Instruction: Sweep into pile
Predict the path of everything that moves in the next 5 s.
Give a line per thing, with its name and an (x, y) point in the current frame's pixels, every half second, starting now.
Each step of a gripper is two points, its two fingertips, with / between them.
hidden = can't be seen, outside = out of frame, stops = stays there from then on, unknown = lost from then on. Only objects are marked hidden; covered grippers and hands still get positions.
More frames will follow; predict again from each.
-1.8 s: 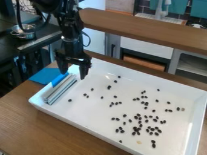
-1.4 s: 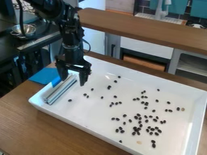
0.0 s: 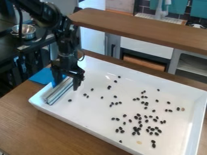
silver metal bar: (60, 89) (62, 90) (68, 93) (83, 97) (97, 101) (113, 107) (131, 116) (151, 128) (167, 138) (133, 95) (103, 86)
black beans: (138, 113) (138, 113) (138, 113) (138, 114) (139, 114) (141, 115) (146, 118) (157, 123) (169, 127) stops
black robot gripper: (58, 84)/(75, 90) (58, 86)/(69, 90) (64, 88)/(73, 93) (78, 93)/(88, 97) (92, 98)/(102, 102) (108, 103)/(118, 108) (126, 112)/(137, 117) (146, 124)/(158, 129) (160, 134)/(173, 141) (127, 89)/(140, 93) (98, 79)/(109, 83)

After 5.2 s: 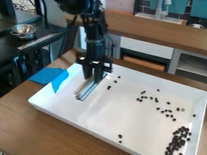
silver metal bar: (91, 85) (83, 97) (86, 107) (98, 114) (109, 120) (131, 131) (156, 142) (148, 122) (117, 83) (93, 78) (92, 79)
black beans: (169, 128) (169, 128) (169, 128) (168, 128) (168, 129) (168, 130) (169, 131) stops
black robot gripper: (87, 79)/(97, 83) (79, 92)/(89, 96) (83, 102)/(93, 107) (95, 108)/(104, 114) (107, 115)/(116, 121) (128, 124)/(139, 130) (151, 134)/(163, 142) (142, 116)/(154, 122) (114, 77)/(125, 81) (90, 73)/(99, 76) (88, 75)/(96, 79)

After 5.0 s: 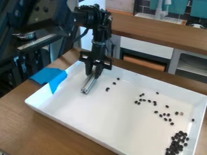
silver metal bar: (92, 79) (94, 80) (106, 86) (119, 93) (133, 102) (141, 103) (148, 104) (156, 105) (136, 86) (129, 83) (137, 94)
black beans: (169, 132) (169, 132) (169, 133) (170, 133) (171, 134) (174, 134) (176, 134) (179, 134) stops
black robot gripper: (88, 75)/(96, 79) (91, 77)/(99, 81) (102, 82)/(111, 86) (116, 89)/(124, 94) (130, 97)/(139, 102) (138, 98)/(148, 103) (145, 99)/(156, 103) (153, 99)/(164, 103) (132, 82)/(142, 85) (125, 79)/(135, 83) (134, 91)/(143, 94)

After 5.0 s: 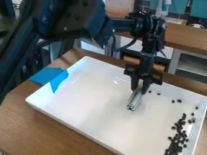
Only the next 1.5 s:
silver metal bar: (137, 94) (149, 100) (164, 110) (165, 115)
black robot gripper: (134, 91)/(143, 94) (145, 97)/(155, 101) (159, 107)/(170, 111) (160, 111)/(172, 116)

